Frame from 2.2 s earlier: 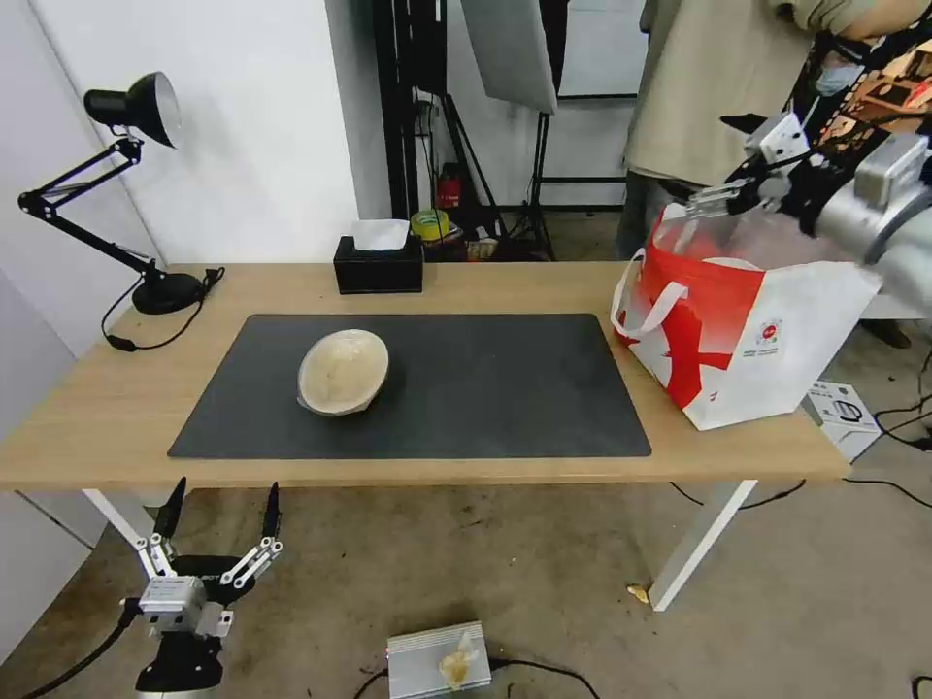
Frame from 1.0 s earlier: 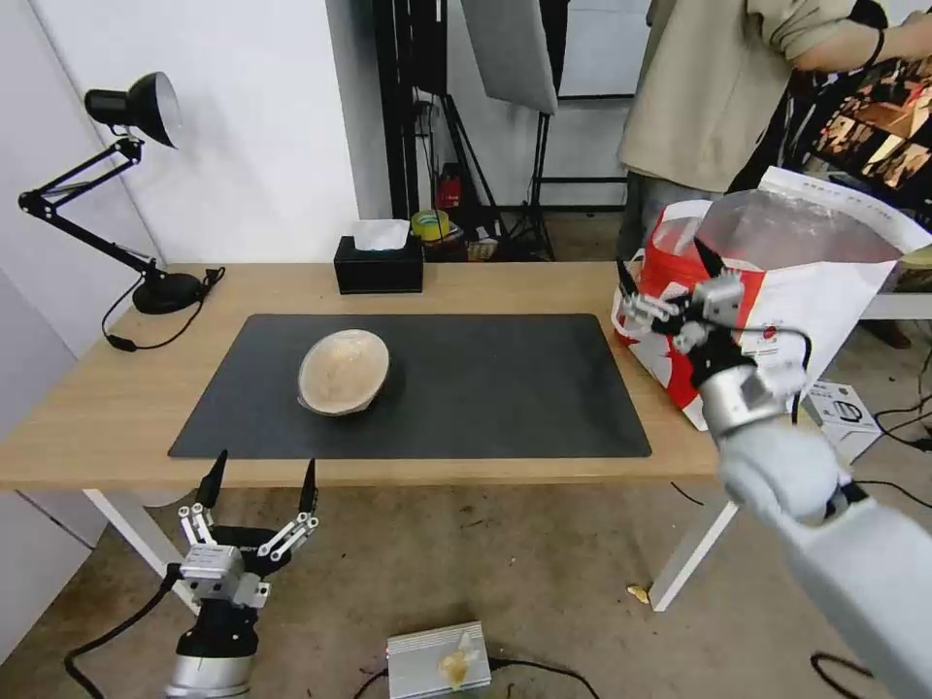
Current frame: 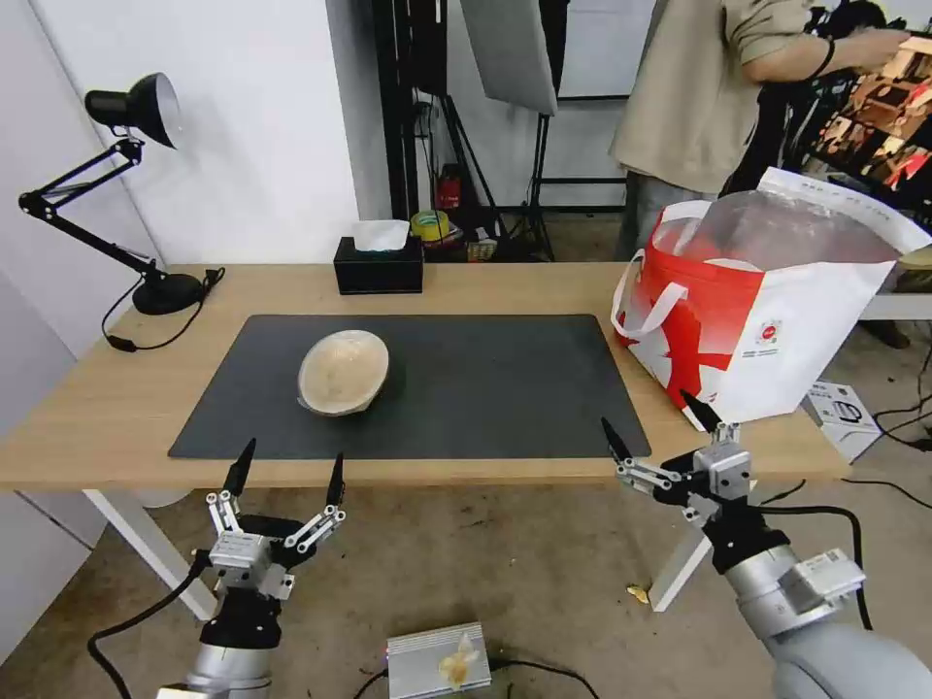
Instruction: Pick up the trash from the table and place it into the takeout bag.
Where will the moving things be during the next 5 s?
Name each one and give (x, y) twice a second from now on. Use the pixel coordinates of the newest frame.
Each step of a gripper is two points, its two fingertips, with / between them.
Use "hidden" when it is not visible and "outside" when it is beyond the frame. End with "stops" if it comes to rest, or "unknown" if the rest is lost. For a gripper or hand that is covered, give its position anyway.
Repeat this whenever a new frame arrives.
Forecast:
robot's left gripper: (252, 446)/(342, 458) (268, 442)/(355, 465) (272, 443)/(357, 468) (273, 440)/(356, 465) (275, 430)/(357, 456) (286, 395)/(358, 431) (325, 368)/(387, 407) (355, 362)/(411, 402) (350, 350)/(401, 393) (342, 359)/(390, 404) (332, 366)/(380, 410)
robot's right gripper: (684, 392)/(606, 420) (651, 410)/(576, 442) (643, 422)/(569, 455) (649, 433)/(573, 467) (658, 437)/(580, 471) stops

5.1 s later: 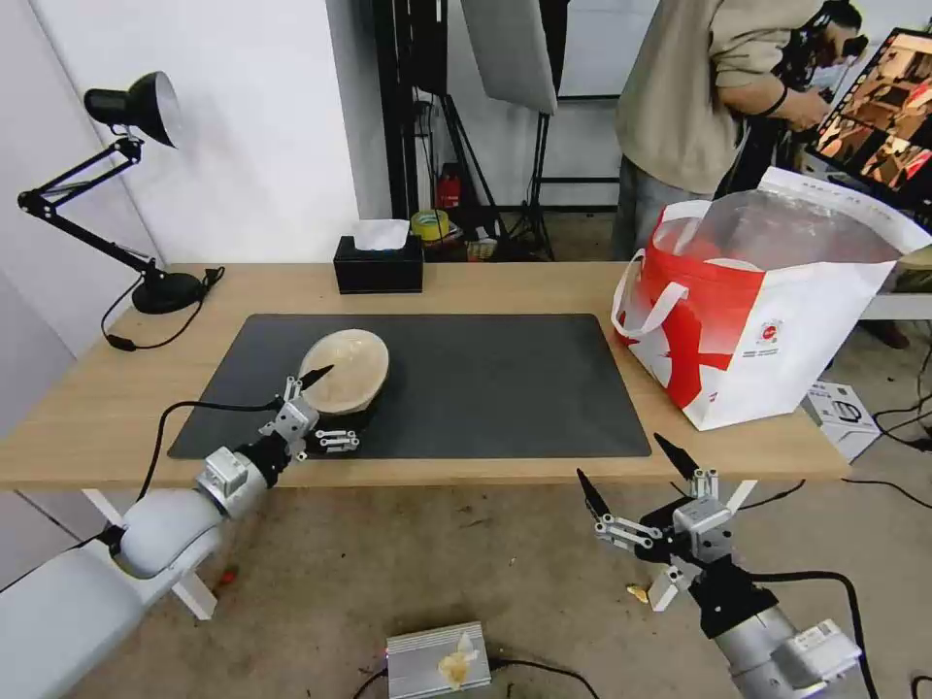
beige paper bowl: (344, 373) (344, 373) (344, 373) (345, 372) (347, 367) (342, 362) (332, 358) (333, 349) (341, 317) (373, 268) (438, 224)
robot's left gripper: (330, 366)/(377, 410) (323, 369)/(368, 411) (327, 369)/(369, 412) (327, 371)/(368, 413) (329, 365)/(369, 407) (345, 369)/(366, 391) (351, 382)/(351, 382) (352, 377)/(353, 378) (355, 332)/(355, 332) (383, 283)/(384, 284) (452, 251)/(452, 251)

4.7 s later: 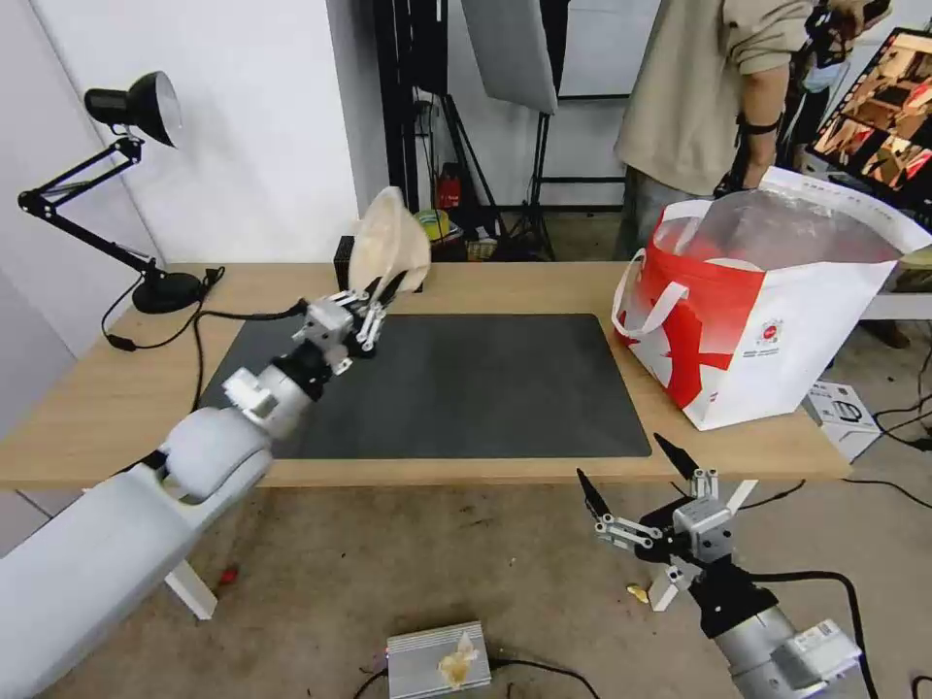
beige paper bowl: (389, 246) (472, 214) (557, 197) (613, 173) (658, 171) (703, 169) (709, 189) (712, 210) (707, 232) (711, 240) (715, 248)
robot's left gripper: (405, 269)/(405, 269) (480, 235)/(481, 235) (583, 222)/(583, 222) (641, 196)/(641, 196) (683, 194)/(683, 194) (725, 212)/(725, 212) (744, 230)/(744, 230) (714, 252)/(714, 252) (707, 273)/(707, 273) (714, 270)/(713, 280) (730, 233)/(722, 284)

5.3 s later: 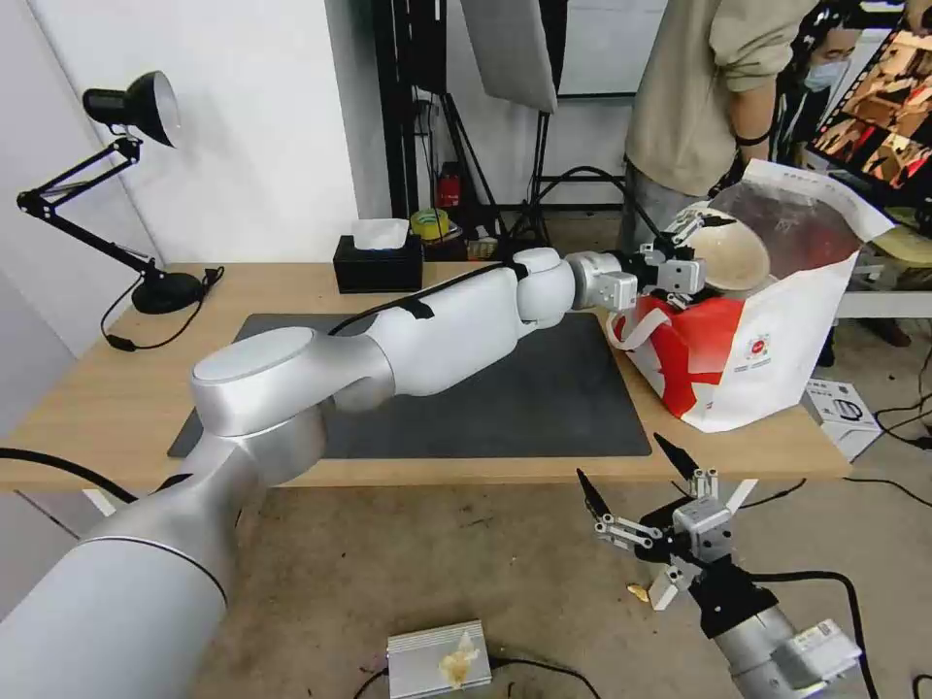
beige paper bowl: (718, 253) (717, 274) hidden hidden hidden hidden hidden hidden hidden hidden hidden
robot's left gripper: (732, 219)/(721, 291) (740, 185)/(736, 262) (751, 126)/(764, 208) (768, 84)/(803, 168) (677, 25)/(752, 77) (536, 34)/(607, 71) (475, 102)/(543, 133) (459, 156)/(524, 182) (420, 193)/(483, 222) (357, 252)/(423, 293) (339, 295)/(410, 335)

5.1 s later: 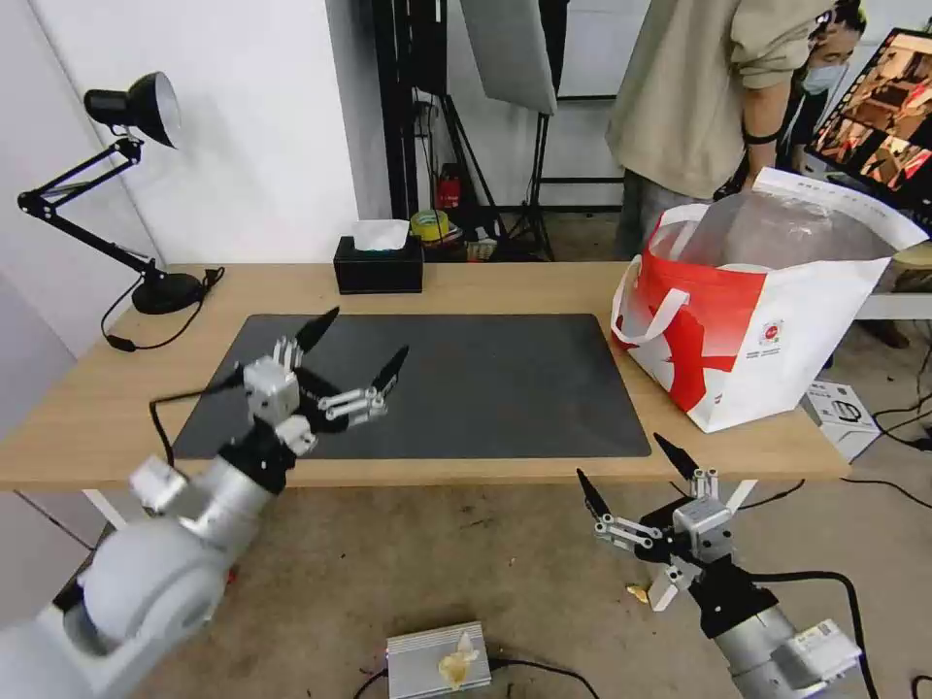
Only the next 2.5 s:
robot's left gripper: (334, 314)/(405, 354) (318, 366)/(395, 396) (327, 410)/(407, 433) (353, 446)/(431, 473) (324, 459)/(400, 482) (311, 457)/(387, 480)

